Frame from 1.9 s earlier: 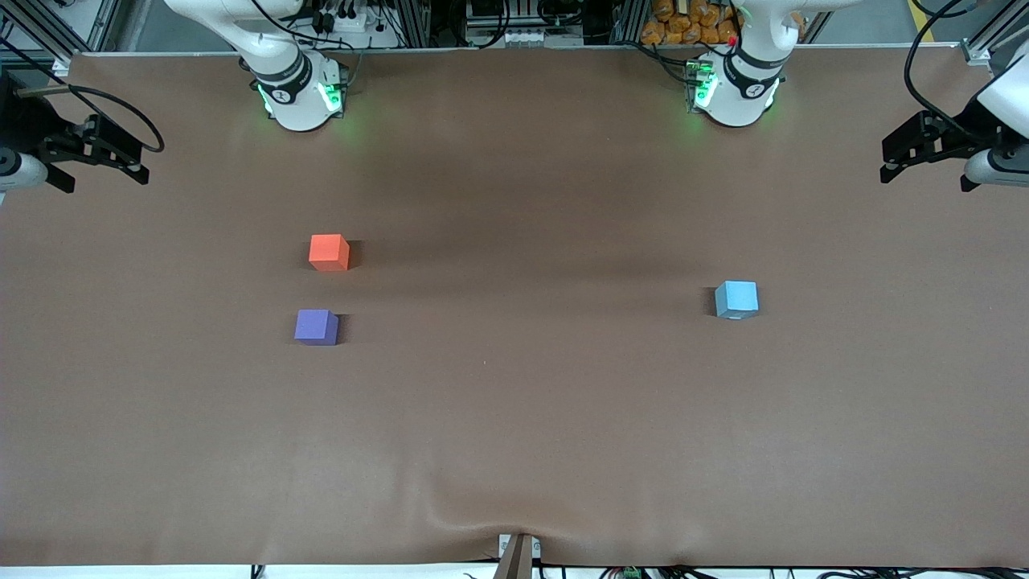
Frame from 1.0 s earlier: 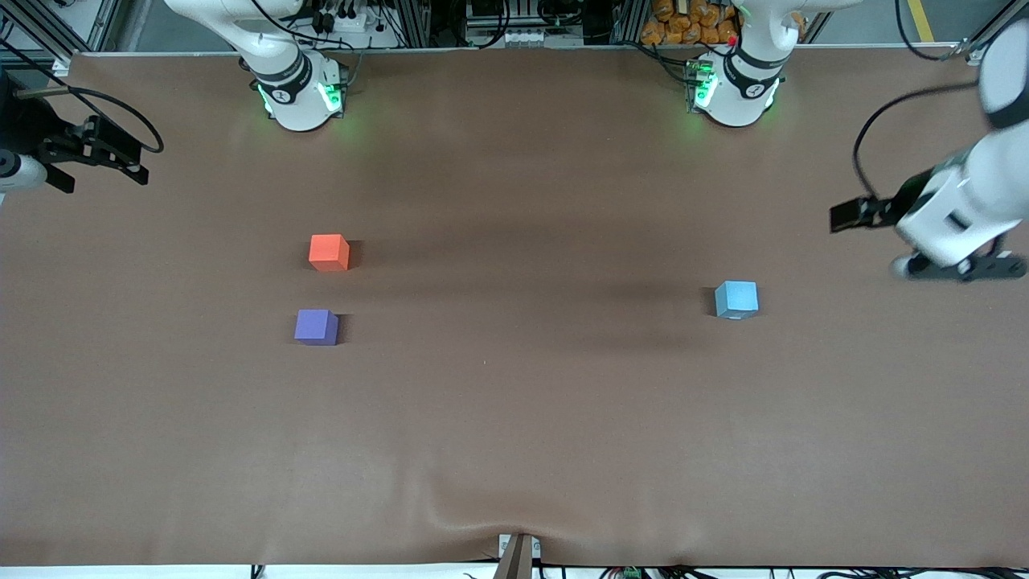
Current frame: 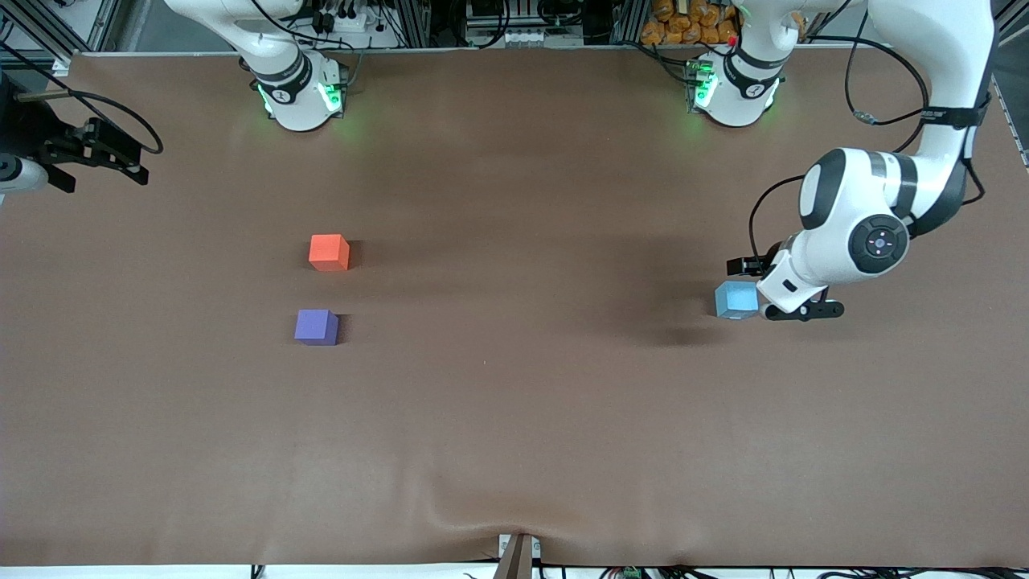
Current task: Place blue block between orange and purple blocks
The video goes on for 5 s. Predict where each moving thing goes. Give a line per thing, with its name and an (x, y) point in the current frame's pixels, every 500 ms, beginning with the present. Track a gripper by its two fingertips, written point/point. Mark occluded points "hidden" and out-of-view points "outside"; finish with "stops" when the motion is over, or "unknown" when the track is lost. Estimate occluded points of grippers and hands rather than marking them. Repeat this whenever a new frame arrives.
robot's left gripper: (735, 270)/(781, 267) (734, 283)/(777, 279) (723, 297)/(764, 293) (727, 296)/(768, 292) (719, 298)/(759, 296) (717, 309)/(745, 308) (623, 300)/(653, 297) (520, 280)/(549, 276) (470, 271)/(498, 269) (451, 279)/(495, 277) (565, 300)/(619, 288)
robot's right gripper: (77, 186)/(145, 179) (77, 186)/(144, 179) (76, 186)/(143, 178) (74, 185)/(142, 179) (74, 185)/(141, 179) (74, 185)/(141, 179) (71, 185)/(139, 179) (74, 188)/(141, 181) (89, 201)/(153, 194) (147, 246)/(203, 238) (256, 256)/(306, 246)

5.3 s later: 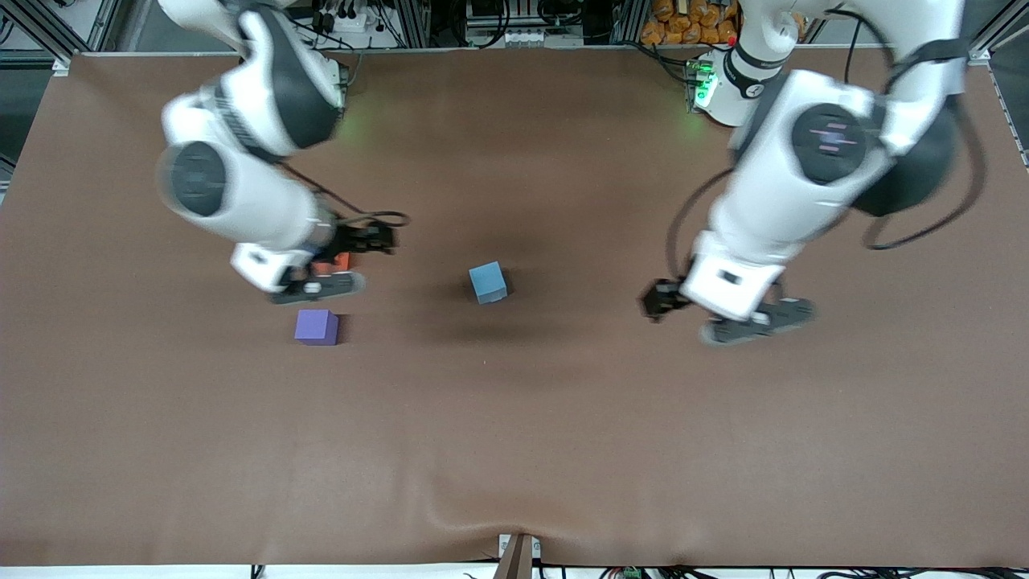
light blue block: (489, 283) (489, 283) (489, 283) (489, 283) (489, 283) (386, 294) (305, 278) (308, 280) (315, 283) (321, 286) (323, 288)
robot's left gripper: (657, 316)/(712, 302) (764, 293)/(824, 286) (792, 266)/(854, 267) (804, 254)/(866, 257) (836, 228)/(902, 230) (853, 209)/(920, 211) (858, 189)/(927, 191) (857, 186)/(927, 188) (869, 183)/(941, 185) (864, 185)/(935, 187) (860, 184)/(931, 188)
robot's right gripper: (337, 259)/(388, 249) (444, 274)/(489, 265) (461, 284)/(503, 274) (472, 286)/(512, 274) (473, 289)/(499, 283) (371, 286)/(399, 283) (282, 278)/(309, 278) (291, 281)/(316, 281) (297, 282)/(322, 282) (304, 287)/(327, 286) (307, 290)/(330, 289)

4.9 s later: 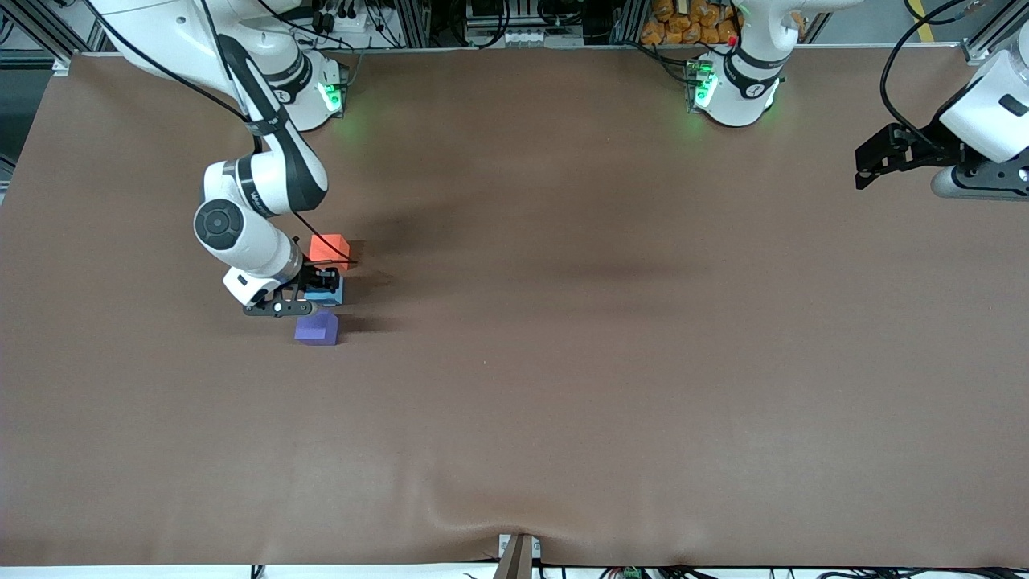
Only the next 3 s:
robot's right gripper: (307, 289)/(330, 289) (308, 291)/(331, 290) (300, 291)/(335, 290) (261, 295)/(308, 295) (167, 294)/(224, 296) (105, 258)/(169, 263) (51, 190)/(120, 198)

